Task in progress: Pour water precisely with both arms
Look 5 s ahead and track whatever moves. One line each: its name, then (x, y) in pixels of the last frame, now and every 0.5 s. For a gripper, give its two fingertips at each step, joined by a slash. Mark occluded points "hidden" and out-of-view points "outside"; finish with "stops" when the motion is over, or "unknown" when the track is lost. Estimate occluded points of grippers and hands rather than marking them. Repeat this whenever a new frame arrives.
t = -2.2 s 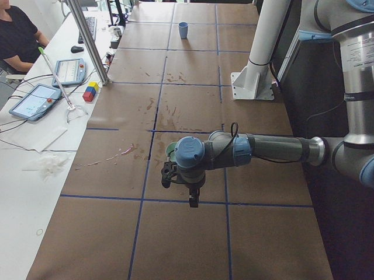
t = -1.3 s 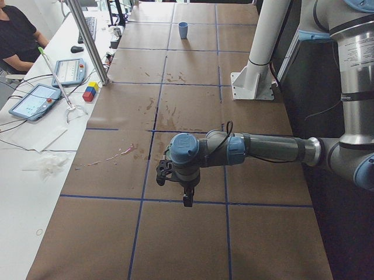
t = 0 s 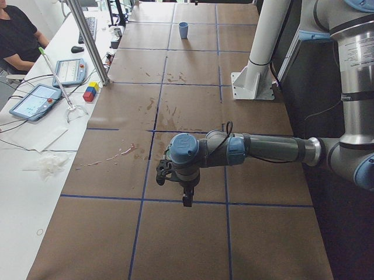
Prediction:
green bowl: (176, 152) hidden hidden hidden (176, 152) (176, 152) (178, 135) (181, 108) (183, 86) (181, 80) (179, 80)
robot's left gripper: (190, 202)/(192, 181) (187, 198)/(191, 177) (182, 181)/(186, 163) (180, 171)/(181, 155) (179, 168)/(180, 154) (180, 166)/(180, 159) (175, 147)/(175, 147) (178, 110)/(178, 110) (185, 91)/(185, 91) (180, 87)/(180, 87) (178, 87)/(178, 87)

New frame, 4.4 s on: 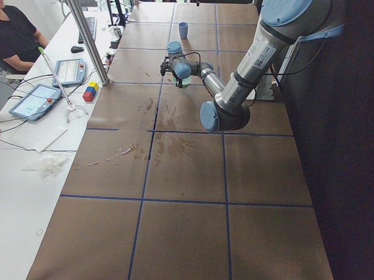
robot's left gripper: (181, 88)/(181, 88) (178, 87)/(178, 87) (178, 87)/(178, 86) (176, 84)/(177, 75) (180, 87)/(180, 75) (182, 94)/(182, 81) (181, 100)/(181, 87) (178, 107)/(177, 94) stops
robot's right gripper: (198, 7)/(195, 3) (199, 7)/(195, 3) (198, 6)/(194, 3) (198, 6)/(194, 3) (197, 8)/(194, 5) (196, 15)/(193, 11) (195, 24)/(193, 19) (195, 27)/(194, 22) (193, 28)/(192, 21) (192, 29)/(191, 22) (191, 30)/(190, 23)

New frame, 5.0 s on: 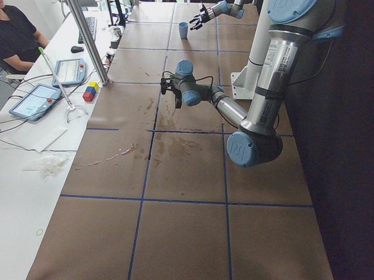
robot's right gripper: (191, 30)/(190, 23) (190, 31)/(189, 24) (190, 33)/(189, 27) (190, 34)/(188, 27) (187, 33)/(186, 26) (185, 32)/(184, 25) (184, 31)/(184, 25) (184, 32)/(183, 26) stops

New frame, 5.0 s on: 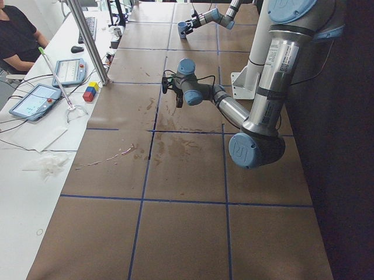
blue cup: (182, 30) (180, 32) (177, 34) (176, 37) (178, 45) (181, 52) (181, 56) (180, 58) (179, 60) stops
robot's left gripper: (178, 107)/(178, 93) (178, 106)/(178, 93) (179, 109)/(179, 95) (181, 111)/(180, 98) (185, 114)/(184, 100) (188, 117)/(187, 103) (188, 116)/(187, 102) stops
robot's right gripper: (182, 34)/(181, 27) (180, 34)/(180, 28) (176, 36)/(175, 30) (175, 43)/(174, 36) (179, 51)/(177, 43) (182, 60)/(180, 51) (180, 64)/(179, 54) (178, 67)/(176, 56) stops

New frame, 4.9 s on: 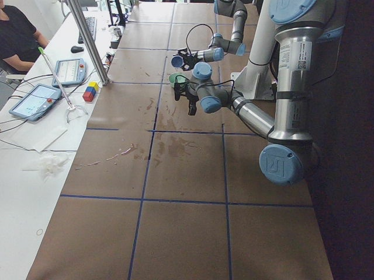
blue cup: (178, 61) (178, 61) (178, 60) (178, 58) (180, 51) (182, 43) (185, 37) (187, 31) stops
robot's right gripper: (178, 68)/(175, 57) (178, 67)/(175, 57) (178, 68)/(175, 57) (177, 68)/(175, 57) (178, 62)/(177, 53) (181, 49)/(181, 42) (186, 33)/(185, 27) stops

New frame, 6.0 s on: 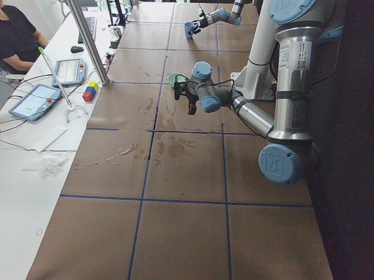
robot's left gripper: (190, 114)/(189, 99) (190, 114)/(189, 99) (190, 115)/(189, 100) (190, 114)/(189, 100) (191, 102)/(190, 89) (193, 93)/(191, 82) (190, 91)/(189, 80) (187, 90)/(185, 80) (181, 90)/(178, 81) (180, 90)/(178, 84) (180, 89)/(179, 87)
robot's right gripper: (189, 34)/(188, 27) (191, 33)/(190, 27) (194, 31)/(192, 25) (200, 28)/(197, 23) (203, 25)/(200, 21) (202, 20)/(199, 17) (197, 15)/(194, 11) (195, 12)/(191, 8) stops

